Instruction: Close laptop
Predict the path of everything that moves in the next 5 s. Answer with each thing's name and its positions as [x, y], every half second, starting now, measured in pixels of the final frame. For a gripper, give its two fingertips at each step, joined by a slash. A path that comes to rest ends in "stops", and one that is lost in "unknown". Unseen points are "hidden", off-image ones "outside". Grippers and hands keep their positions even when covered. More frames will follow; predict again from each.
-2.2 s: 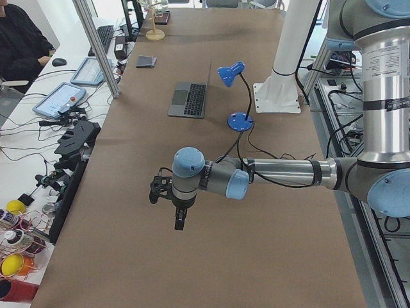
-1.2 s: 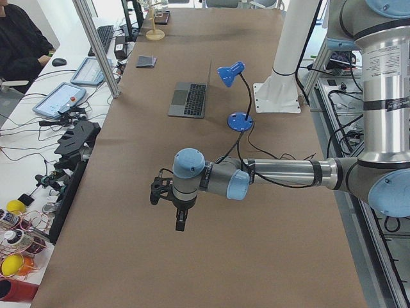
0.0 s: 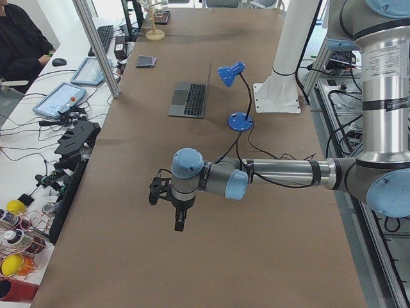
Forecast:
robot's left gripper: [179, 227]/[183, 204] [178, 227]/[182, 204] [176, 228]/[179, 206] [170, 227]/[175, 204] [164, 219]/[170, 198] [157, 204]/[163, 183] [162, 164]/[165, 150] [183, 125]/[183, 125] [200, 106]/[200, 106] [207, 106]/[207, 106] [210, 106]/[210, 106]
robot's right gripper: [201, 4]/outside [201, 4]/outside [201, 4]/outside [201, 4]/outside [201, 4]/outside [199, 5]/[198, 0] [196, 19]/[196, 17] [208, 33]/[208, 33] [214, 43]/[214, 43] [219, 51]/[219, 51] [225, 58]/[225, 58]

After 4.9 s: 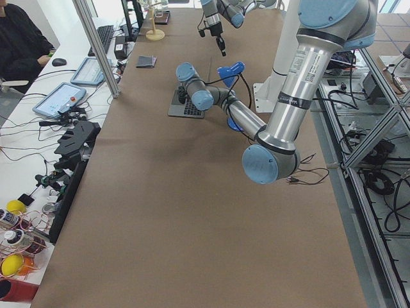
robot's left gripper: [210, 106]/[210, 106] [213, 102]/[213, 102] [216, 99]/[216, 99] [214, 93]/[214, 93] [192, 92]/[192, 92] [180, 95]/[180, 95] [175, 97]/[175, 97] [167, 107]/[167, 107] [172, 107]/[172, 107] [166, 102]/[166, 102] [153, 112]/[153, 106]
robot's right gripper: [224, 56]/[224, 56] [227, 64]/[227, 64] [220, 64]/[220, 64] [213, 65]/[213, 65] [203, 61]/[203, 61] [194, 66]/[194, 66] [185, 75]/[185, 75] [180, 79]/[180, 79] [179, 80]/[179, 80] [175, 74]/[175, 74] [174, 56]/[174, 55]

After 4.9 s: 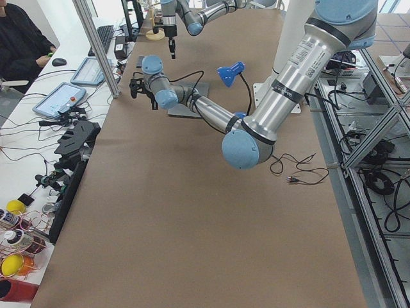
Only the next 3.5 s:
robot's left gripper: [155, 108]/[155, 105] [156, 146]/[158, 128] [175, 197]/[178, 177] [178, 219]/[180, 197] [171, 222]/[170, 200] stops
robot's right gripper: [174, 60]/[174, 59] [178, 40]/[180, 37] [192, 19]/[191, 13] [199, 9]/[197, 4] stops

